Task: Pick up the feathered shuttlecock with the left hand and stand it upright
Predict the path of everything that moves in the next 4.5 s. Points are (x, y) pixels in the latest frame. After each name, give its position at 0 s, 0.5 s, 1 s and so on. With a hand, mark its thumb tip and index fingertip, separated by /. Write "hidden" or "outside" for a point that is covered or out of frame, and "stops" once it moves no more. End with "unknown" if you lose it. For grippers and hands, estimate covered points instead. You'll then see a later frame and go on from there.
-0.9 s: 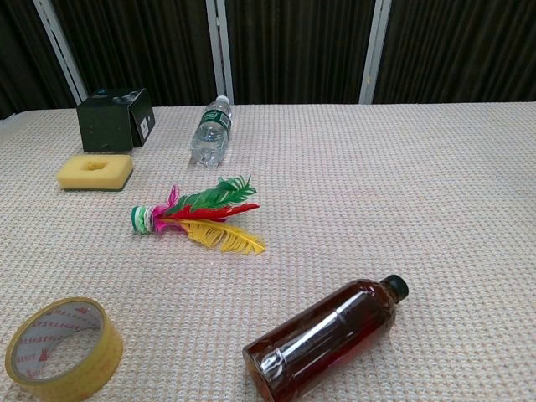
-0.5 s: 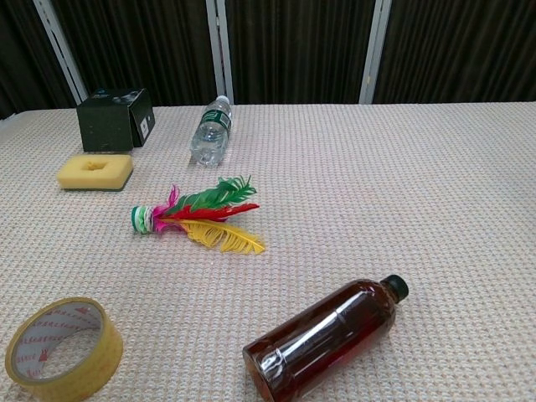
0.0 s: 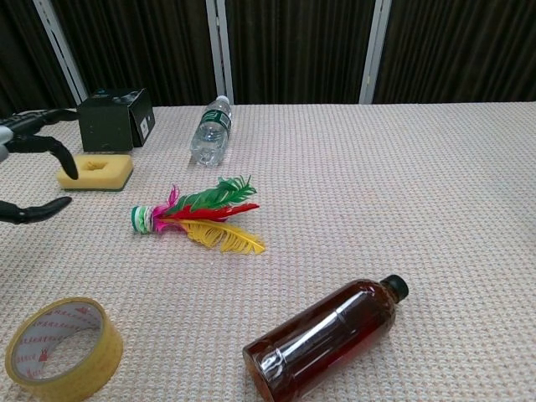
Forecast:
feathered shuttlecock: (198, 215) (199, 215) (200, 213) (200, 213) (200, 213) (200, 213) (195, 209) (177, 197) (110, 180) (94, 175)
left robot hand: (70, 199)/(76, 178) (183, 229)/(187, 203) (222, 229)/(235, 185) (215, 220)/(235, 172) (240, 230)/(257, 193) (243, 220)/(254, 203) (237, 209)/(241, 212) (208, 182)/(212, 187) (95, 160)/(100, 157) outside

